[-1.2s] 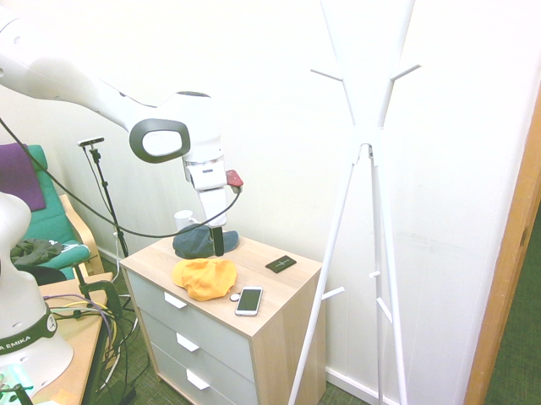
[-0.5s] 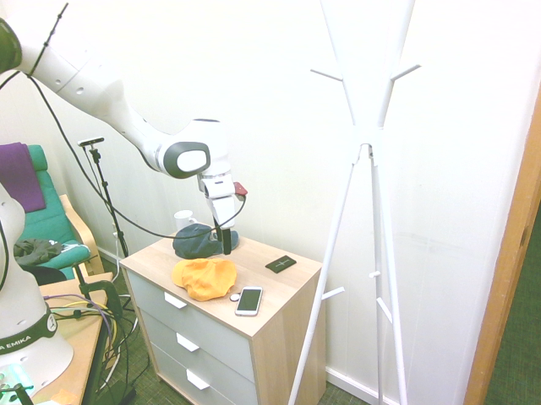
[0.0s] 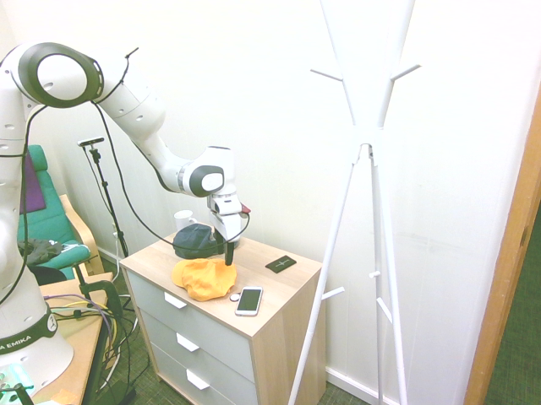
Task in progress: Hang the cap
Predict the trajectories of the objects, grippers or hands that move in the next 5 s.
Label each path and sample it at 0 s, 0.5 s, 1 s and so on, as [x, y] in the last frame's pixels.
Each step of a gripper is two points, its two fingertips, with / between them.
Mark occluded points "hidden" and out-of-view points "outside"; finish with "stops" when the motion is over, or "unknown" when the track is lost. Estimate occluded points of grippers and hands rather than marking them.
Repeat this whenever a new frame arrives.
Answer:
yellow baseball cap: [205, 279] [205, 279] [205, 279] [205, 279] [206, 280] [212, 278] [238, 265] [246, 228] [258, 179] [261, 128] [274, 93]
gripper: [228, 261]/[220, 252] [224, 263]/[216, 253] [220, 267]/[212, 258] [219, 269]/[213, 261] [216, 266]/[213, 263] [221, 266]/[220, 265] [234, 239]/[233, 240] [242, 200]/[240, 202] [251, 140]/[251, 144] [255, 83]/[255, 87] [254, 40]/[254, 45]

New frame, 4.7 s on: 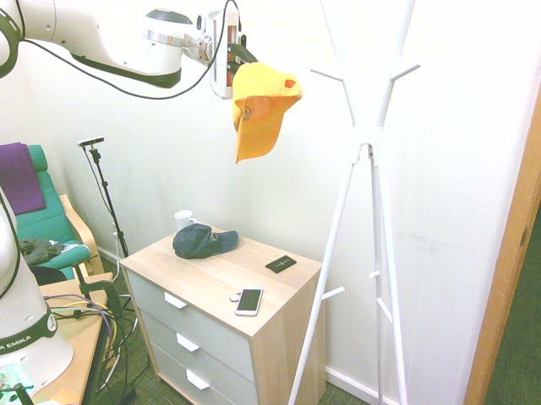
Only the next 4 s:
yellow baseball cap: [263, 107] [281, 83] [299, 82] [312, 109] [316, 124] [318, 128] stops
gripper: [254, 64]/[254, 68] [261, 30]/[261, 35] [290, 34]/[289, 39] [302, 68]/[302, 72] [302, 92]/[301, 96] [303, 96]/[302, 100] [305, 91]/[302, 108] [304, 90]/[298, 121] [288, 111]/[275, 126]

